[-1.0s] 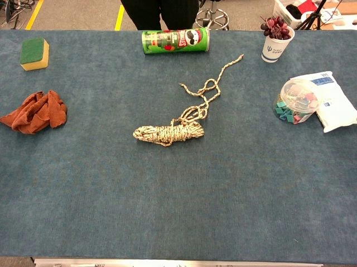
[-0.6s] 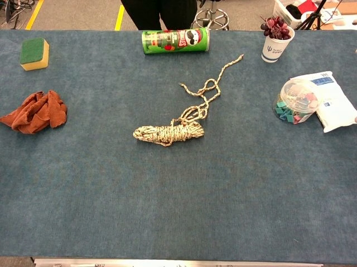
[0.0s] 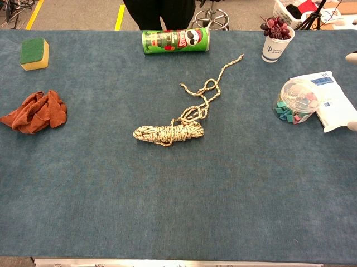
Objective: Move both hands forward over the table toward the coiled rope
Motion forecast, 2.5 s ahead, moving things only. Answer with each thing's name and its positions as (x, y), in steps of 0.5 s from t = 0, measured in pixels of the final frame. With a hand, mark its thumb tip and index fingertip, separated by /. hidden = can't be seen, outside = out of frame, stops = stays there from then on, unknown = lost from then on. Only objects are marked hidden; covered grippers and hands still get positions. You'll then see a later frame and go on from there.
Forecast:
left robot hand: outside (0, 97)/(2, 72) (0, 91)/(19, 70) (0, 82)/(45, 70) (0, 78)/(62, 69) (5, 82)/(70, 70)
right robot hand: (348, 126)/(346, 57) (347, 110)/(312, 68) (322, 109)/(270, 83) (290, 121)/(230, 101) (266, 149)/(198, 134) (259, 163)/(190, 154)

